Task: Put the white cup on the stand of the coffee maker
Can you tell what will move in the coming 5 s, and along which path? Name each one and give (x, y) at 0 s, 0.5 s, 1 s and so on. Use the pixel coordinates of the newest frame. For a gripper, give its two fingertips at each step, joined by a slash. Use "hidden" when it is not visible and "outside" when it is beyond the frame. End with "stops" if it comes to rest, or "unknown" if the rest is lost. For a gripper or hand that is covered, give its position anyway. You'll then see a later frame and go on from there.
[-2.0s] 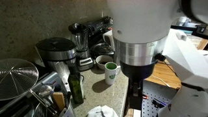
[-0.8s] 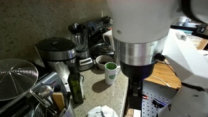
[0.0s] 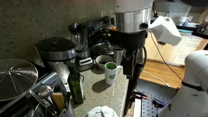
gripper: (133, 63)/(130, 78) (136, 48)/(134, 59) (138, 50)/(141, 58) (133, 53)/(141, 59) (132, 53)/(139, 59) (132, 55)/(139, 61) (127, 60)/(134, 67) (120, 64)/(126, 71) (117, 67)/(122, 73) (120, 69)/(121, 71) (119, 70)/(120, 72)

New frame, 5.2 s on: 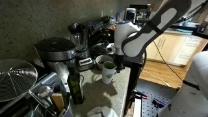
white mug with green logo: (109, 72) (102, 74) (95, 75) (89, 75) (86, 74) (85, 72) (85, 70) (86, 72) (85, 72) (83, 72) (81, 71)
gripper: (117, 70)/(119, 72) (112, 73)/(113, 75) (104, 71)/(106, 73) (99, 71)/(100, 73) (97, 70)/(97, 71) (95, 67)/(96, 69) (95, 65)/(96, 67) (96, 66)/(97, 68) (96, 68)/(97, 70) (93, 67)/(94, 68) (91, 67)/(91, 69)

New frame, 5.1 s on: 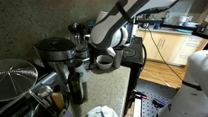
white mug with green logo: (80, 71) (79, 71) (79, 72) (78, 73) (77, 73) (77, 73) (76, 73) stops
gripper: (90, 67)/(90, 69) (89, 68)/(89, 70) (88, 68)/(88, 70) (88, 70)/(89, 72) (88, 71)/(88, 73) (87, 71)/(87, 73) (85, 70)/(85, 72) (84, 69)/(84, 73) (85, 66)/(86, 75) (91, 68)/(93, 77) (98, 64)/(104, 72)

